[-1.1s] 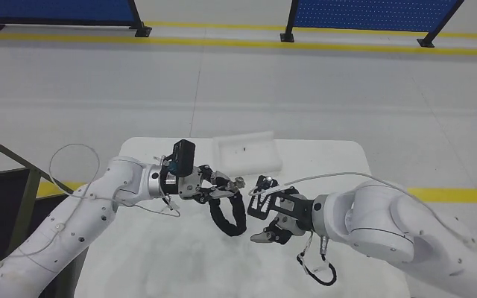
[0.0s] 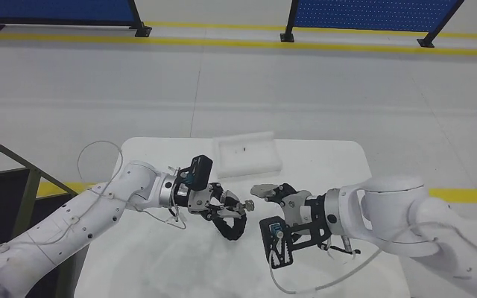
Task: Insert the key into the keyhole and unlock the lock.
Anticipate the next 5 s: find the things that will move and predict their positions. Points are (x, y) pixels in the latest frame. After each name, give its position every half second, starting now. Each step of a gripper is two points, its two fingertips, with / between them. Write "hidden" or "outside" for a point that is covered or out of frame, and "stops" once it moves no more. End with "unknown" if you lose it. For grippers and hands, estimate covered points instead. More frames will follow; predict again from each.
black chain lock: (230, 221) (233, 229) (233, 228) (235, 226) (237, 225) (242, 229) (242, 230) (238, 228) stops
silver key with ring: (249, 205) (253, 211) (253, 211) (252, 213) (250, 210) (249, 205) (243, 207) (234, 214) (231, 216) stops
robot's left gripper: (243, 204)/(243, 205) (248, 209)/(248, 210) (250, 209)/(250, 210) (248, 207)/(248, 208) (250, 208)/(250, 209) (248, 202)/(248, 203) (227, 195)/(227, 196) (219, 178)/(219, 210) (212, 123)/(209, 175) (202, 83)/(204, 139) (202, 83)/(204, 139)
robot's right gripper: (266, 241)/(255, 187) (249, 225)/(245, 204) (246, 228)/(241, 199) (250, 224)/(246, 204) (246, 210)/(246, 209) (246, 202)/(246, 201) (241, 227)/(257, 181) (249, 222)/(269, 169) (258, 188)/(268, 138) (253, 149)/(266, 103) (253, 143)/(267, 97)

